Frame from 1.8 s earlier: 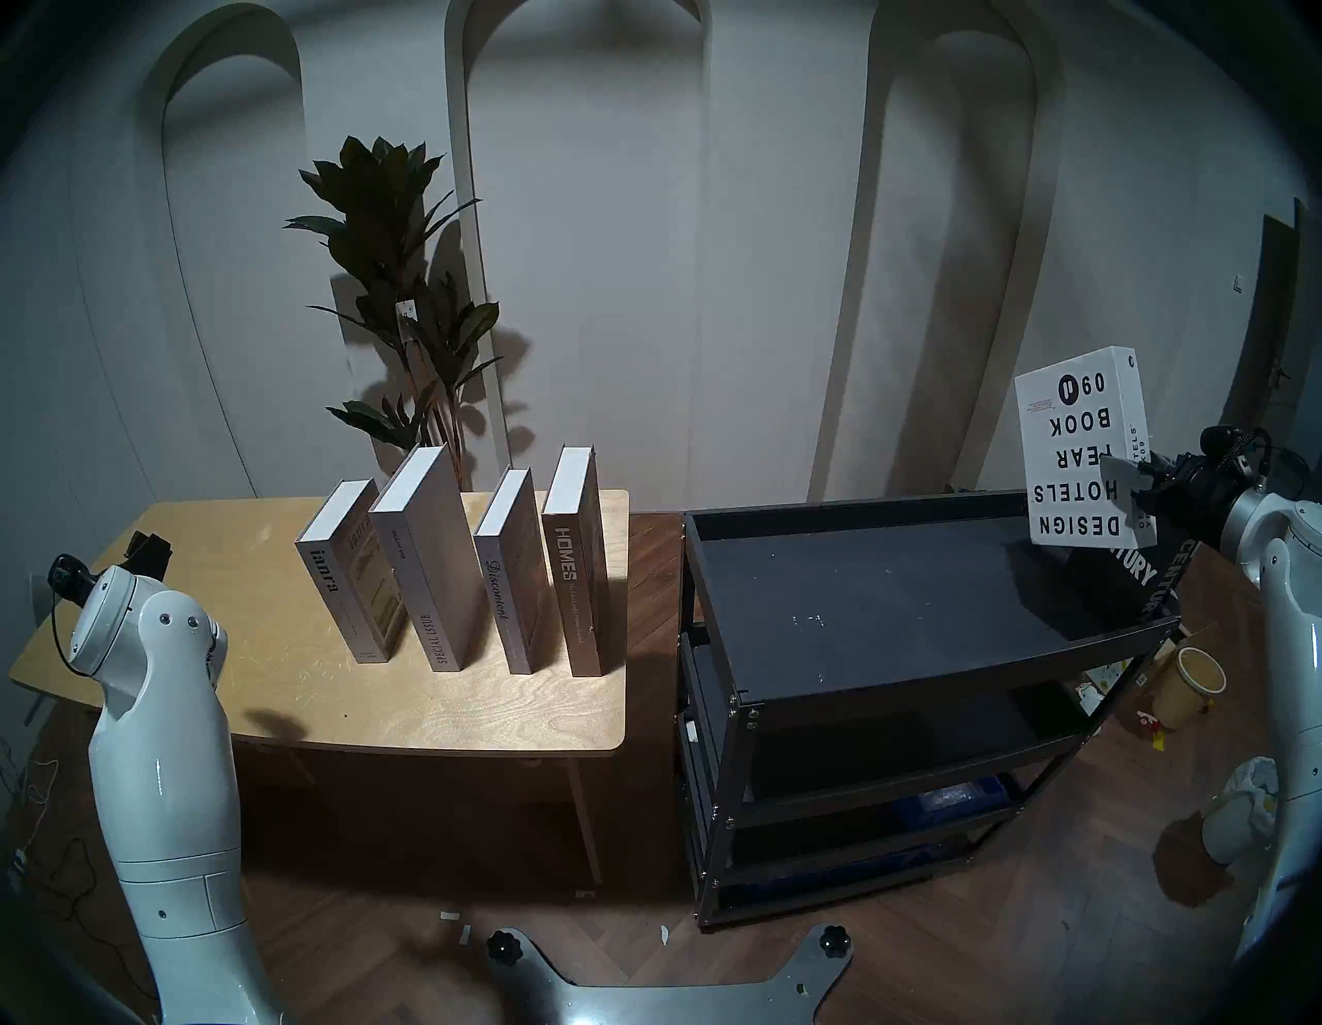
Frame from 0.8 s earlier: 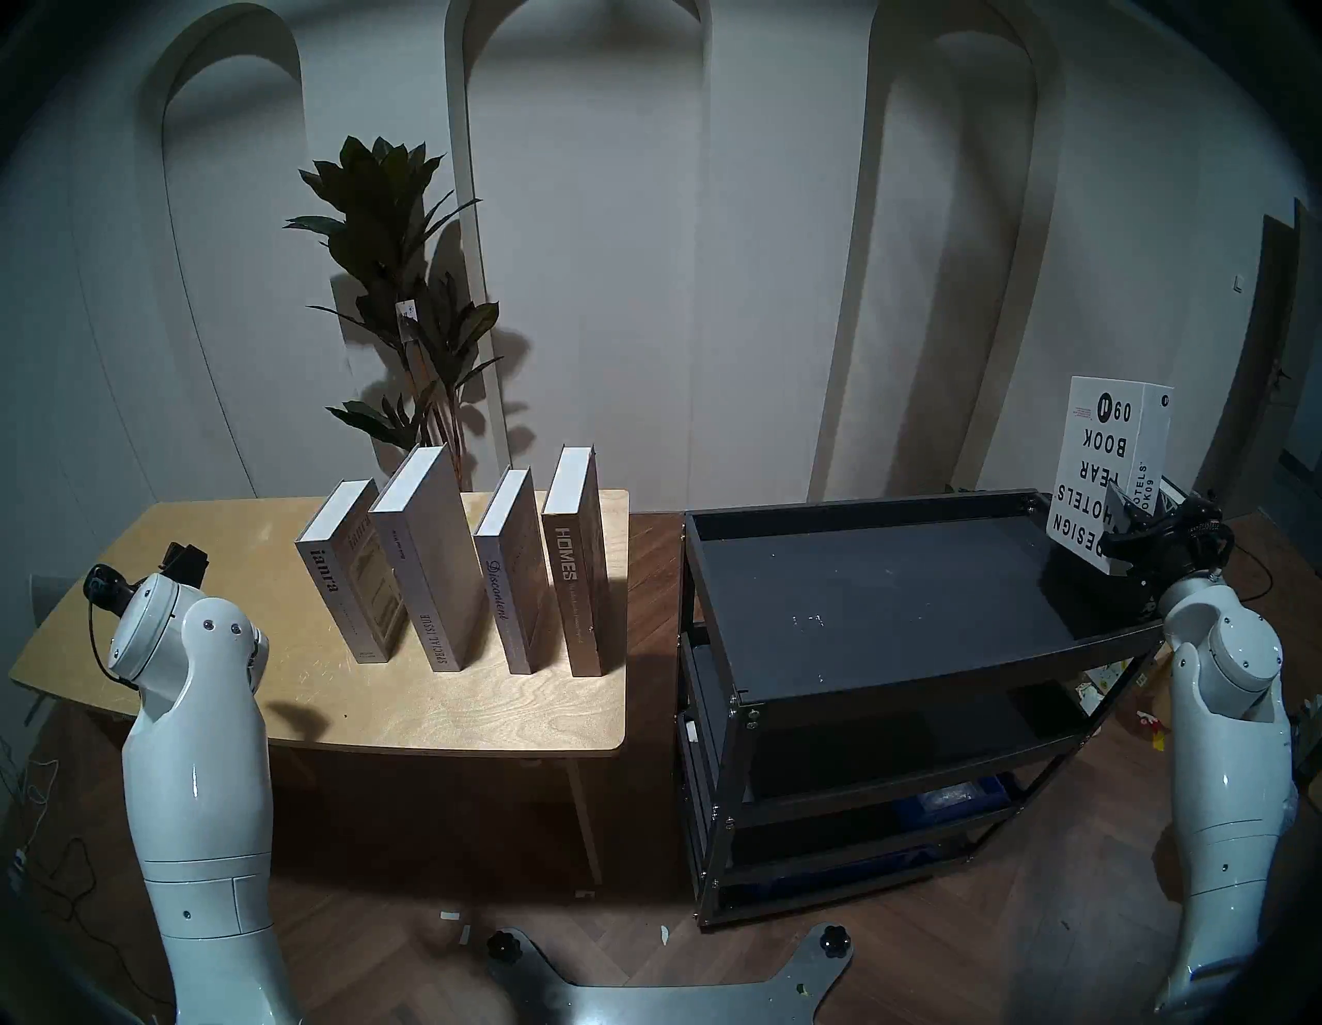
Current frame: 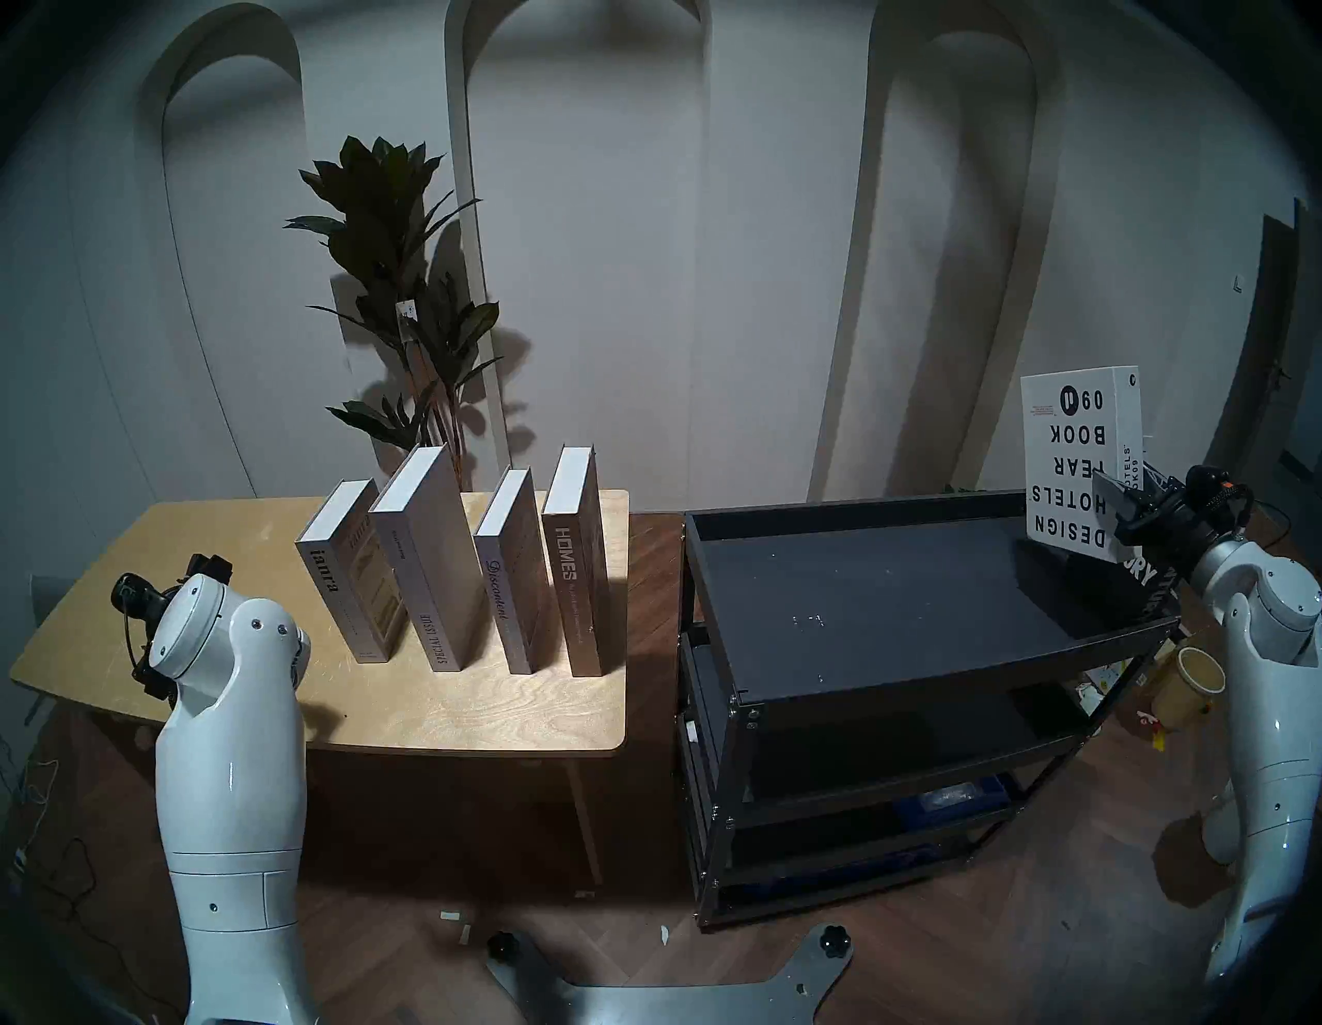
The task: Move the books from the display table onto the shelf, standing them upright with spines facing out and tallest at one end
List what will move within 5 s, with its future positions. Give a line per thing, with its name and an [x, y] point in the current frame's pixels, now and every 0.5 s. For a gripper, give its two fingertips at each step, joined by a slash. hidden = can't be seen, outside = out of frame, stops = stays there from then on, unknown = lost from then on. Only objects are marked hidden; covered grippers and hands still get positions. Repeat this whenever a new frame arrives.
white Design Hotels Year Book: [1082, 463] [1062, 494] [1069, 498] [1070, 509] [1068, 524] [1072, 537] [1093, 545] [1104, 553] stops
robot's left gripper: [138, 652]/[169, 589] [149, 653]/[184, 588] [144, 658]/[178, 593] [125, 659]/[156, 595] [134, 663]/[169, 599] [134, 648]/[171, 585] [147, 640]/[188, 578] [146, 641]/[186, 579] [152, 638]/[194, 576] [157, 629]/[201, 568] [151, 619]/[196, 556]
robot's right gripper: [1112, 460]/[1092, 465] [1093, 489]/[1076, 496] [1079, 503]/[1063, 510] [1122, 527]/[1107, 534] [1109, 550]/[1093, 557] [1090, 549]/[1073, 554] [1120, 578]/[1104, 584] [1120, 590]/[1103, 596] [1128, 595]/[1086, 607] [1136, 576]/[1093, 587] [1151, 547]/[1109, 557]

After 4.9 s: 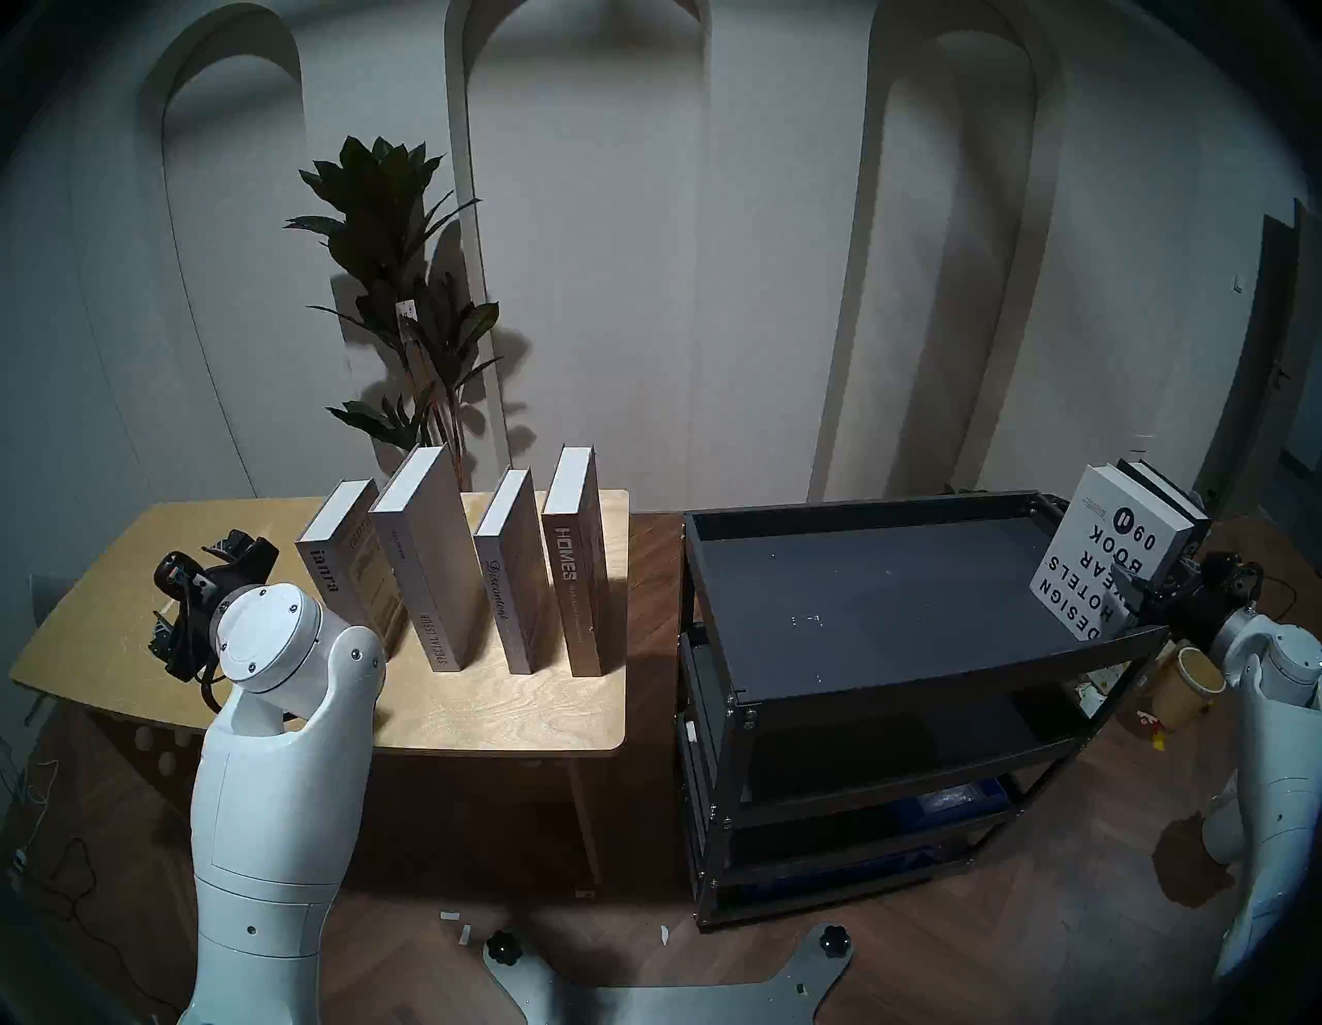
robot's left gripper: [152, 621]/[197, 559] [149, 611]/[195, 548] [144, 603]/[190, 538] [126, 594]/[173, 529] [115, 614]/[163, 554] [137, 611]/[193, 557] [160, 588]/[225, 544] [174, 575]/[243, 546] [197, 565]/[268, 555] [215, 539]/[283, 541] [252, 529]/[311, 532]
robot's right gripper: [1148, 552]/[1105, 562] [1165, 523]/[1124, 531] [1179, 482]/[1138, 489] [1187, 413]/[1150, 414] [1053, 449]/[1018, 453] [936, 507]/[903, 512] [888, 555]/[850, 555] [892, 576]/[846, 569] [917, 585]/[862, 569] [939, 590]/[878, 568] [954, 594]/[888, 568]

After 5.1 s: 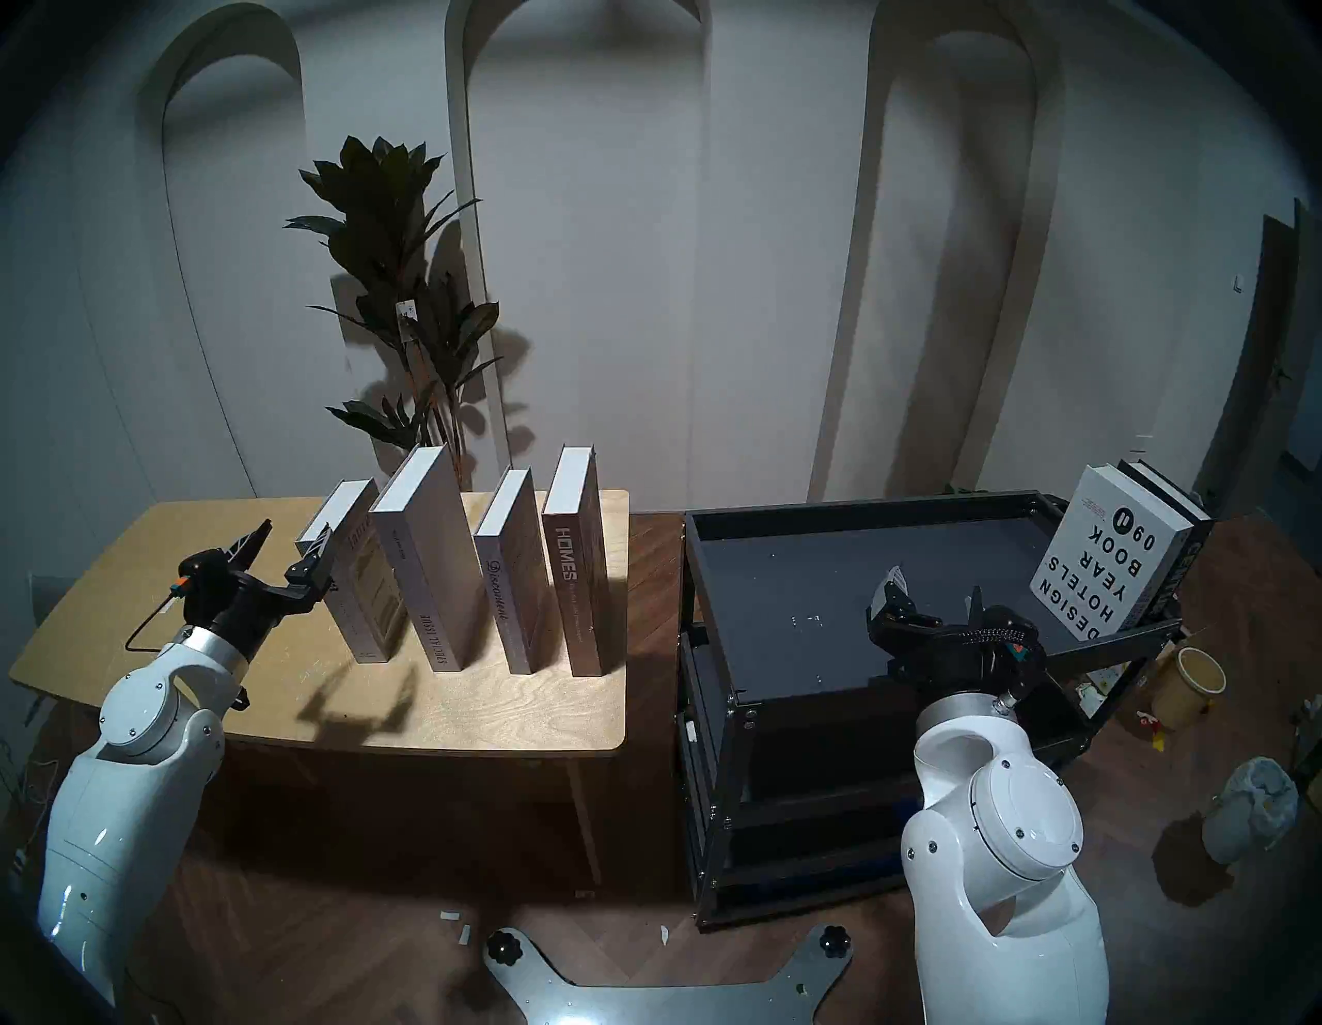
grey ianra book: [355, 570] [355, 570] [355, 570] [368, 563] [302, 520] [245, 451] [245, 340] [286, 242] [373, 238] [450, 257] [513, 277]
robot's left gripper: [260, 529]/[318, 532] [287, 533]/[342, 536] [298, 532]/[352, 534] [321, 530]/[367, 530] [274, 494]/[300, 492] [189, 426]/[217, 422] [178, 311]/[204, 302] [204, 198]/[229, 184] [285, 163]/[313, 144] [357, 184]/[384, 162] [422, 200]/[449, 176]
robot's right gripper: [955, 594]/[889, 567] [959, 593]/[892, 564] [962, 593]/[894, 563] [962, 592]/[895, 562] [960, 591]/[893, 561] [960, 590]/[892, 561] [959, 591]/[892, 561] [947, 578]/[879, 549] [909, 516]/[837, 492] [798, 455]/[714, 454] [648, 418]/[553, 451]

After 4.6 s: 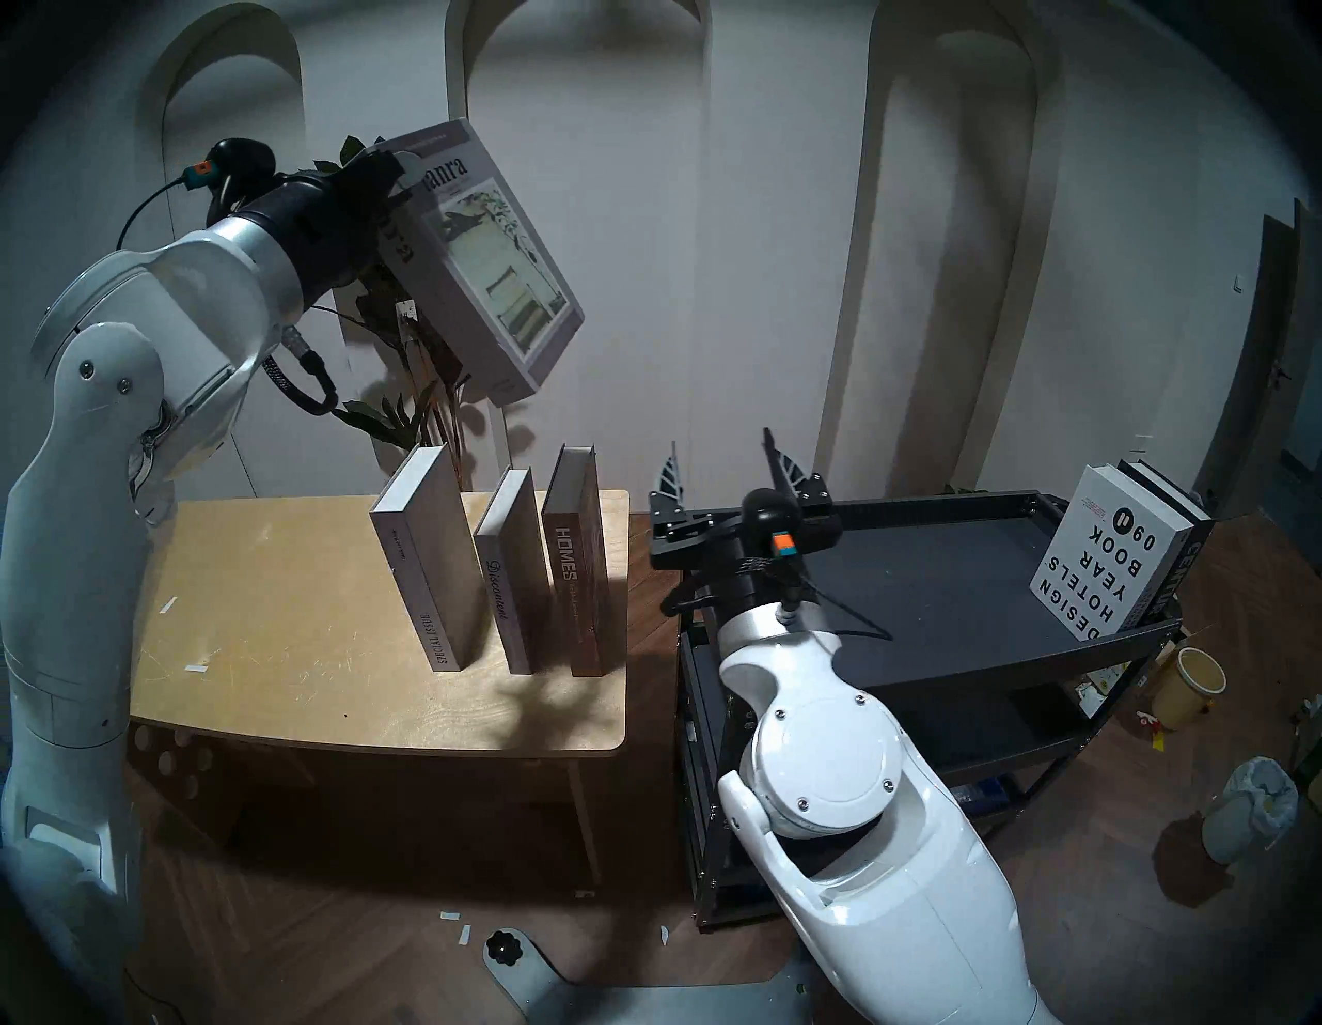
grey ianra book: [465, 260] [525, 281] [516, 285] [507, 288] [498, 290] [492, 285] [505, 246] [548, 243] [627, 253] [815, 271] [950, 261]
robot's left gripper: [373, 186]/[400, 164] [435, 205]/[462, 181] [438, 219]/[462, 193] [404, 231]/[427, 203] [400, 240]/[423, 210] [400, 241]/[421, 210] [398, 221]/[427, 173] [357, 165]/[410, 80] [283, 84]/outside outside outside
robot's right gripper: [768, 449]/[683, 455] [613, 410]/[516, 452] [510, 402]/[425, 461] [508, 328]/[437, 387] [538, 286]/[481, 336] [503, 290]/[484, 305] [520, 264]/[500, 275] [546, 258]/[524, 267] [649, 289]/[624, 293] [827, 319]/[801, 314] [961, 292]/[934, 281]

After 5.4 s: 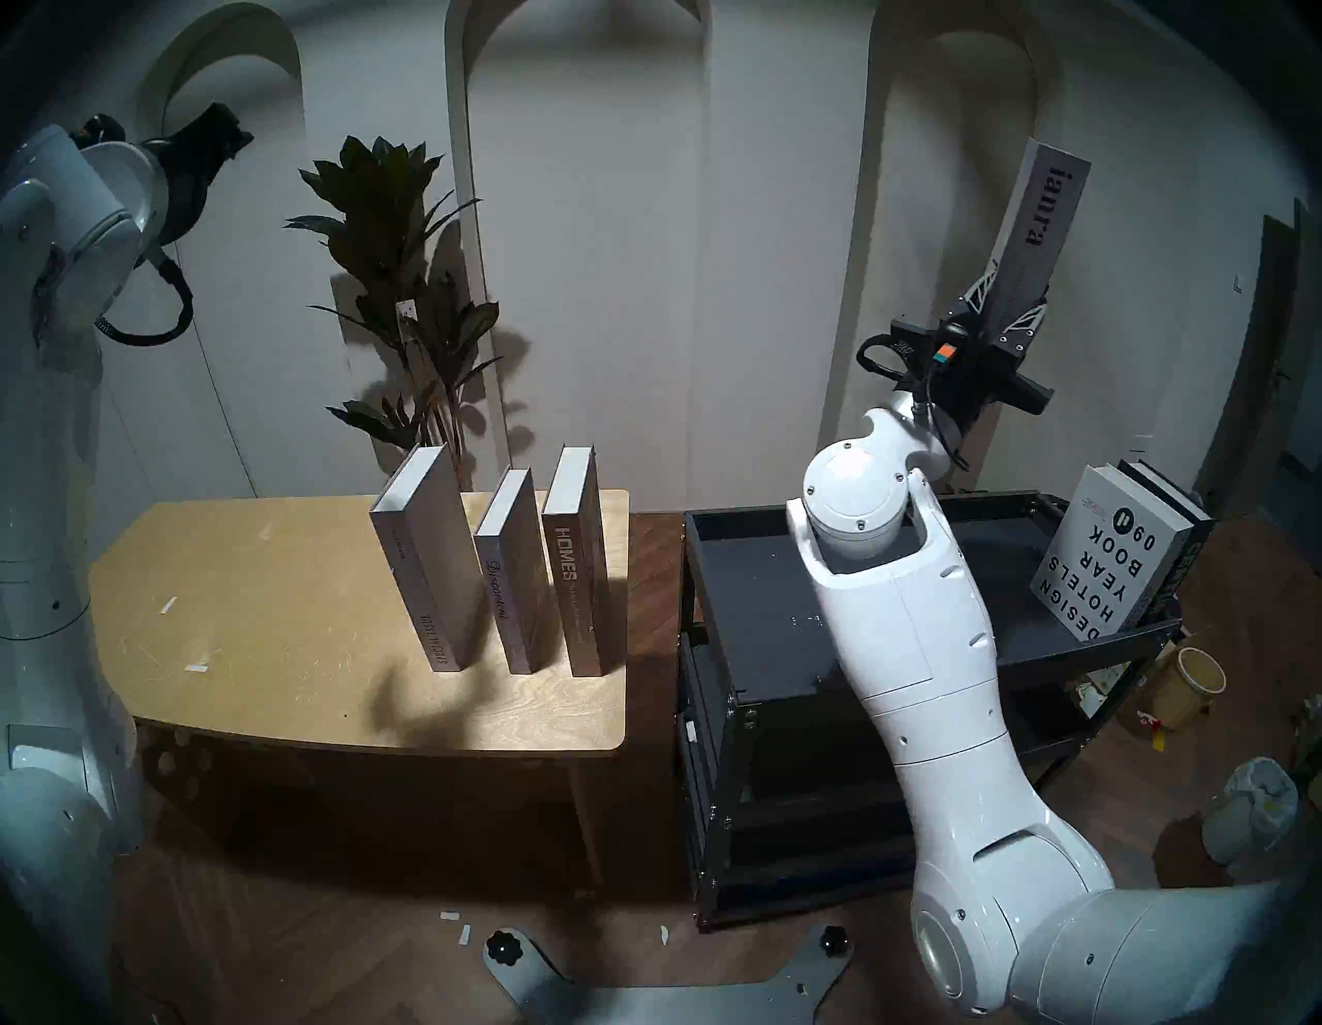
grey ianra book: [1027, 258] [1036, 280] [1046, 301] [1047, 321] [1039, 344] [1041, 369] [1071, 397] [1086, 433] [1063, 434] [1070, 436] [1072, 466]
robot's left gripper: [166, 218]/[223, 151] [167, 267]/[226, 209] [176, 294]/[238, 243] [187, 309]/[253, 264] [199, 323]/[269, 281] [209, 338]/[280, 300] [207, 348]/[280, 312] [176, 359]/[252, 320] [145, 385]/[218, 339] [133, 418]/[200, 367] [141, 411]/[210, 361]
robot's right gripper: [1026, 288]/[1000, 276] [1055, 318]/[1030, 307] [1062, 338]/[1035, 330] [1062, 348]/[1035, 342] [1054, 370]/[1026, 367] [1061, 393]/[1033, 393] [1112, 399]/[1083, 399] [1136, 484]/[1112, 476] [1086, 443]/[1066, 433] [1119, 438]/[1098, 435] [1107, 482]/[1085, 483]

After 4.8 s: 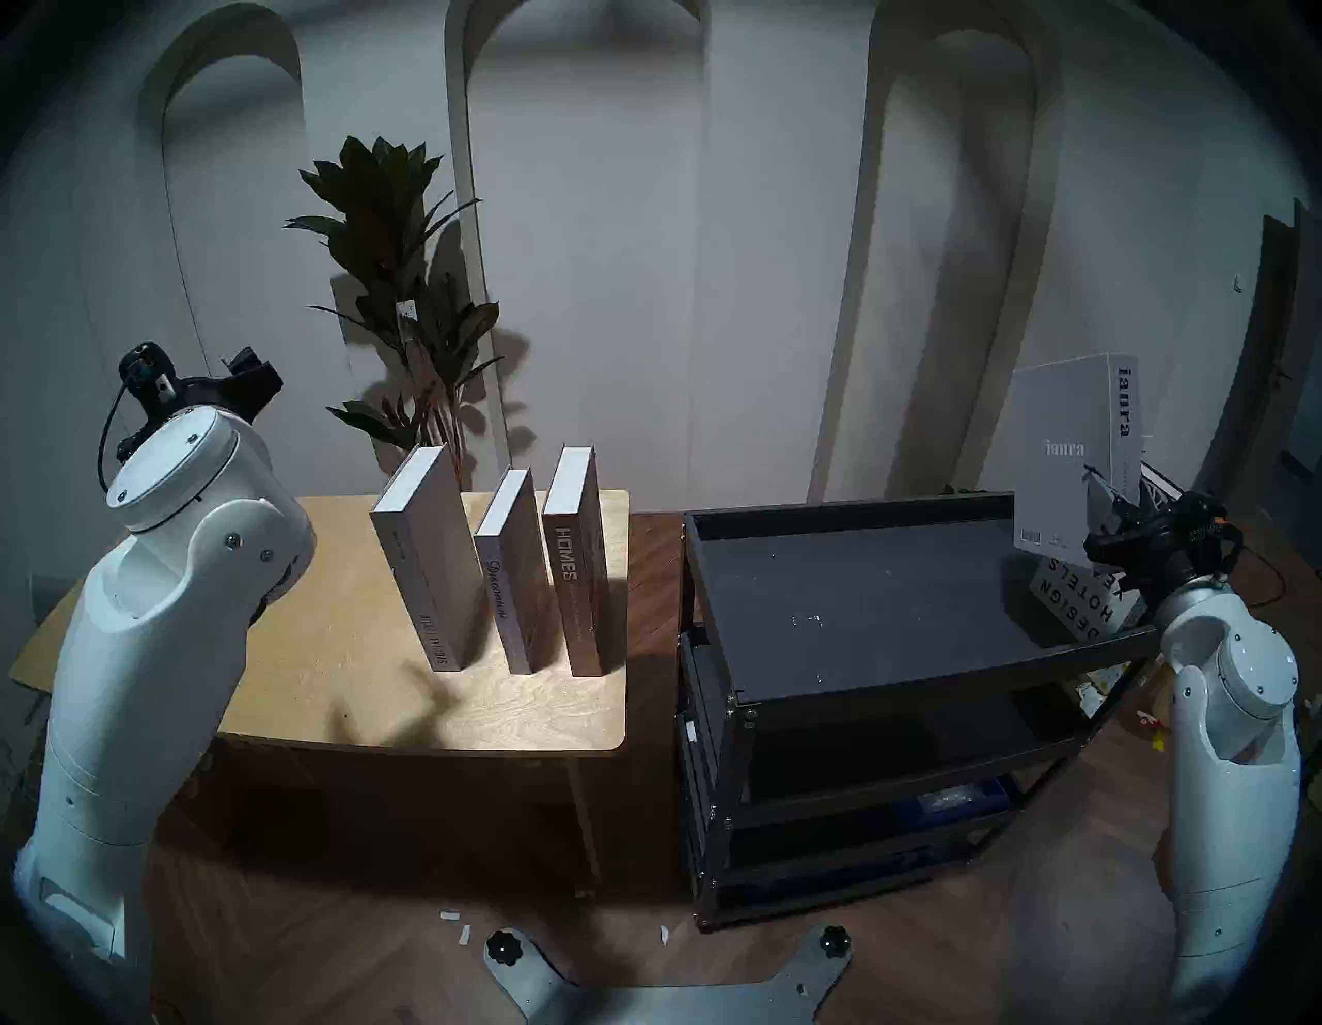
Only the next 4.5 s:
grey ianra book: [1074, 461] [1070, 473] [1063, 482] [1060, 502] [1070, 529] [1043, 529] [1060, 545] [1076, 560] stops
robot's left gripper: [146, 421]/[214, 370] [130, 393]/[200, 346] [148, 403]/[221, 363] [150, 417]/[226, 387] [169, 432]/[247, 407] [189, 442]/[268, 417] [181, 432]/[260, 408] [189, 440]/[269, 416] [189, 428]/[270, 405] [190, 369]/[275, 352]
robot's right gripper: [1115, 470]/[1093, 470] [1105, 481]/[1084, 483] [1106, 483]/[1084, 487] [1087, 518]/[1066, 519] [1095, 547]/[1075, 547] [1069, 547]/[1048, 548] [1091, 553]/[1071, 553] [1092, 597]/[1073, 596] [1094, 603]/[1074, 602] [1108, 595]/[1069, 588]

